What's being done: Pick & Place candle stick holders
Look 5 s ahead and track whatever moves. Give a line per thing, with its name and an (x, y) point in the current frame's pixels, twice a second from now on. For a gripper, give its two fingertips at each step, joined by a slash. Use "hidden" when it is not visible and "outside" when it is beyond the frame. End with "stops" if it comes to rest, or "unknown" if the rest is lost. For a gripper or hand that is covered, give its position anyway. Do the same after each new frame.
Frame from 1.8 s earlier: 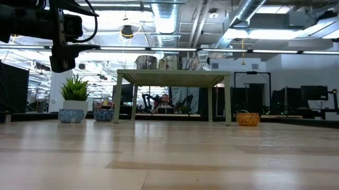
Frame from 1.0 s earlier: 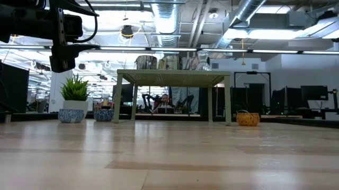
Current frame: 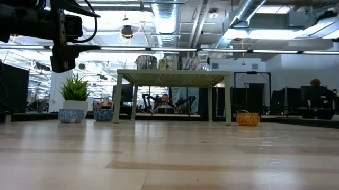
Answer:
amber glass candlestick holder: hidden (337, 100) (303, 98) (246, 97) (211, 89) (191, 56) (183, 40) (183, 48) (181, 57) (181, 57) (190, 57)
clear glass candlestick holder: hidden (315, 105) (293, 105) (279, 105) stops
robot's left gripper: (98, 44)/(97, 15) (98, 44)/(97, 15) (98, 44)/(97, 14) (98, 44)/(97, 15) (98, 44)/(97, 15) (99, 44)/(97, 15) (99, 44)/(97, 15) (101, 47)/(101, 19) stops
robot's right gripper: outside (327, 96)/(337, 95) (274, 102)/(281, 101) (223, 102)/(227, 101) (190, 100)/(193, 102) (171, 48)/(173, 53) (167, 41)/(169, 44) (170, 50)/(172, 52) (168, 59)/(170, 61) stops

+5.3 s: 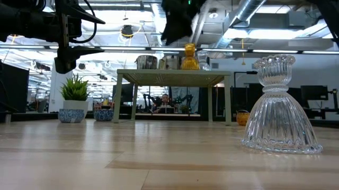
amber glass candlestick holder: (190, 57) (190, 57) (190, 57) (190, 57) (189, 58) (188, 58) (188, 58) (188, 58) (182, 59) (179, 60) (176, 60)
robot's left gripper: (102, 48)/(102, 21) (102, 48)/(103, 22) (103, 57)/(104, 31) (103, 56)/(105, 30) (104, 41)/(103, 14) (87, 6)/(85, 1) (74, 25)/(74, 24) (78, 31)/(77, 30) stops
robot's right gripper: (162, 41)/(166, 45) outside (204, 38)/(204, 38) (192, 63)/(192, 63) (176, 56)/(176, 56) (179, 26)/(179, 26) (195, 46)/(195, 46) (192, 54)/(192, 54) (184, 50)/(184, 50) (182, 47)/(182, 47) (176, 60)/(176, 60)

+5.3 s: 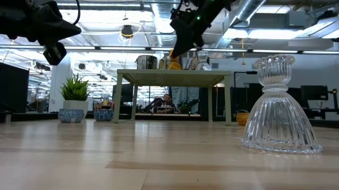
clear glass candlestick holder: (279, 105) (279, 105) (279, 105) (279, 105) (279, 105) (279, 105) (279, 105) (282, 105) (262, 96) (237, 85) (212, 74)
robot's left gripper: (80, 33)/(80, 33) (81, 33)/(81, 32) (81, 32)/(81, 31) (81, 31)/(81, 31) (82, 30)/(81, 29) (82, 29)/(81, 29) (82, 29)/(82, 28) stops
robot's right gripper: (172, 58)/(172, 58) (172, 56)/(172, 56) (171, 43)/(171, 43) (219, 15)/(219, 15) outside/(316, 9) (315, 78)/(311, 97) (245, 88)/(253, 97) (251, 88)/(256, 95) (256, 110)/(266, 120) (244, 111)/(249, 114) (192, 79)/(198, 83)

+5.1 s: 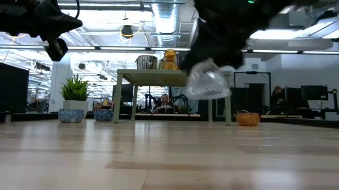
clear glass candlestick holder: (207, 72) (152, 36) (135, 40) (135, 50) (140, 55) (142, 57) (144, 58) stops
robot's right gripper: (181, 69)/(187, 74) (135, 28)/(140, 34) (118, 37)/(124, 40) (126, 48)/(131, 50) (130, 53)/(135, 55) (133, 56)/(138, 58) (132, 56)/(140, 59) (126, 36)/(135, 40) outside outside (152, 20)/(152, 20)

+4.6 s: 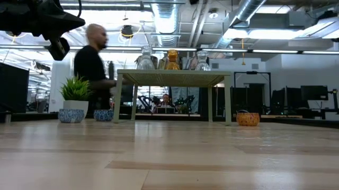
robot's left gripper: (85, 25)/(85, 25) (85, 24)/(85, 23) (86, 24)/(86, 23) (86, 23)/(86, 22) (86, 22)/(86, 22) (86, 22)/(86, 21) (86, 22)/(86, 21) (86, 21)/(86, 20) (87, 20)/(87, 19) outside outside
robot's right gripper: outside (148, 27)/(148, 27) (142, 50)/(142, 50) (146, 53)/(146, 53) (146, 56)/(146, 56) (146, 55)/(146, 55) (151, 26)/(151, 26) (241, 22)/(241, 22) outside outside outside

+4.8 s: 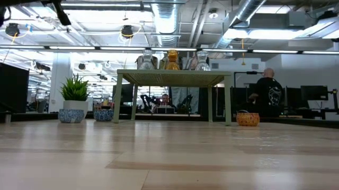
robot's left gripper: outside outside (110, 6)/outside (102, 57)/(108, 51) (105, 69)/(105, 66) (110, 80)/(113, 77) (107, 95)/(111, 93) (102, 103)/(108, 102) (104, 102)/(111, 101) (103, 114)/(111, 114) (106, 109)/(114, 108)

